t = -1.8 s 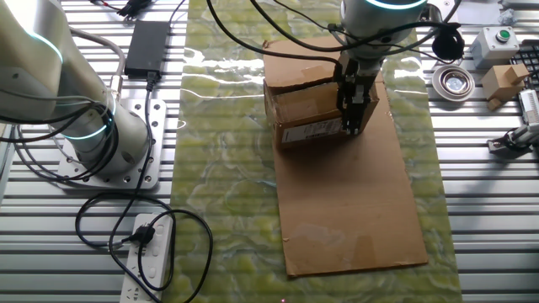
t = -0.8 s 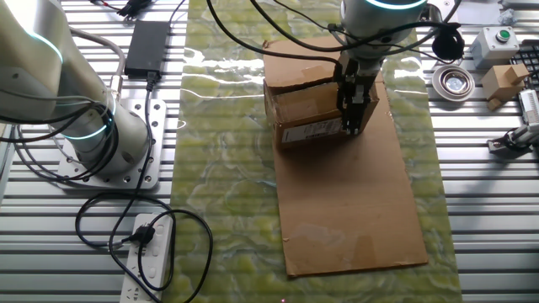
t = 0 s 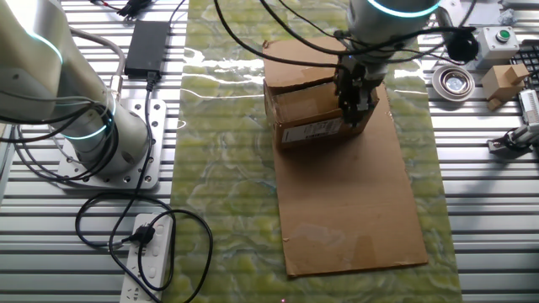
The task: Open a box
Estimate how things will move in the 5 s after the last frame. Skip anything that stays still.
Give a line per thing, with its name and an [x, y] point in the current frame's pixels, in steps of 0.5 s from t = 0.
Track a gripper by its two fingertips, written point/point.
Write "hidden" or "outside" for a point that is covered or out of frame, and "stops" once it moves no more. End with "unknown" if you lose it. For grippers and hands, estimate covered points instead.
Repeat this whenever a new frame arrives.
gripper: [340, 93]/[347, 122] [341, 104]/[342, 110] [342, 106]/[342, 106] [339, 91]/[339, 91] [336, 78]/[336, 78] stops

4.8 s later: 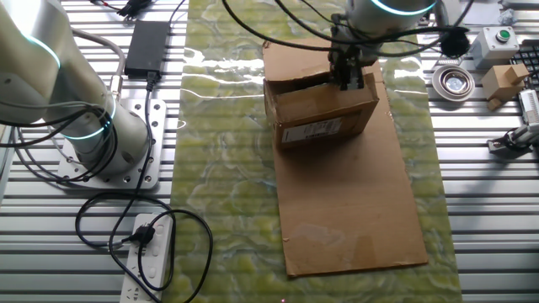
gripper: [333, 77]/[333, 77] [334, 77]/[334, 77] [324, 62]/[324, 62] [319, 55]/[319, 55] [318, 57]/[318, 57] [317, 58]/[317, 58] [315, 56]/[315, 56] [309, 57]/[309, 57] [311, 61]/[311, 61] [311, 62]/[311, 62] [310, 54]/[310, 54]

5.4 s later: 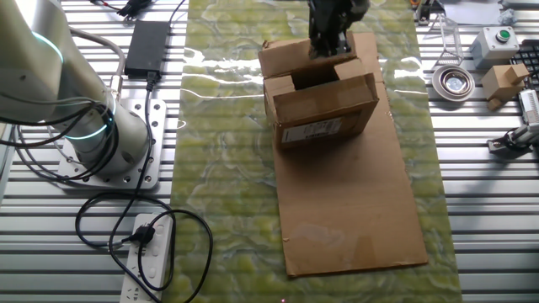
gripper: [314, 56]/[314, 56] [318, 74]/[318, 74] [327, 88]/[327, 88] [333, 98]/[333, 98] [337, 105]/[337, 105] [339, 108]/[339, 108] [344, 104]/[344, 104] [352, 101]/[352, 101] stops

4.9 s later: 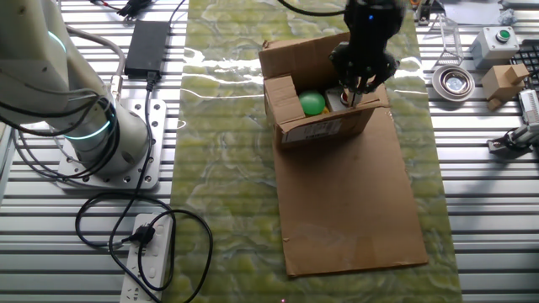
gripper: [355, 104]/[355, 104] [354, 104]/[354, 104] [362, 129]/[362, 129] [353, 123]/[353, 123] [347, 117]/[347, 117] [347, 112]/[347, 112] [338, 99]/[338, 99] [314, 103]/[314, 103] [316, 103]/[316, 103] stops

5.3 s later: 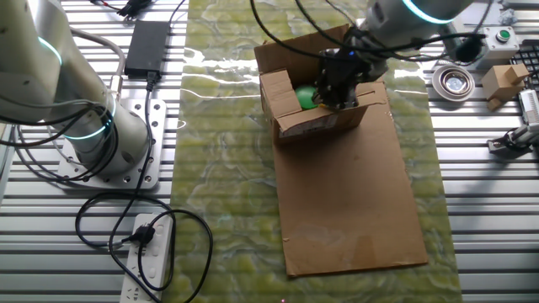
gripper: [313, 103]/[313, 103] [300, 107]/[300, 107] [291, 102]/[291, 102] [273, 105]/[273, 105] [260, 110]/[260, 110] [261, 112]/[261, 112] [262, 109]/[262, 109] [262, 101]/[262, 101] [274, 95]/[274, 95] [299, 99]/[299, 99] [317, 93]/[317, 93]

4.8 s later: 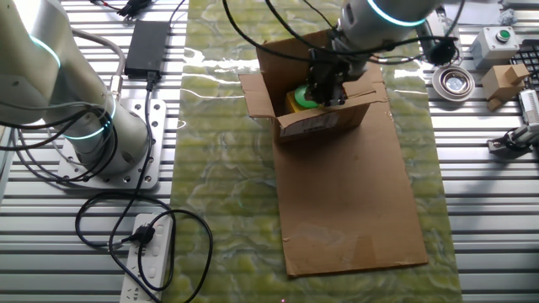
gripper: [310, 97]/[310, 97] [328, 88]/[328, 88] [339, 75]/[339, 75] [346, 70]/[346, 70] [351, 65]/[351, 65] [355, 64]/[355, 64] [356, 65]/[356, 65] [354, 65]/[354, 65] [362, 60]/[362, 60] [375, 57]/[375, 57] [384, 61]/[384, 61]

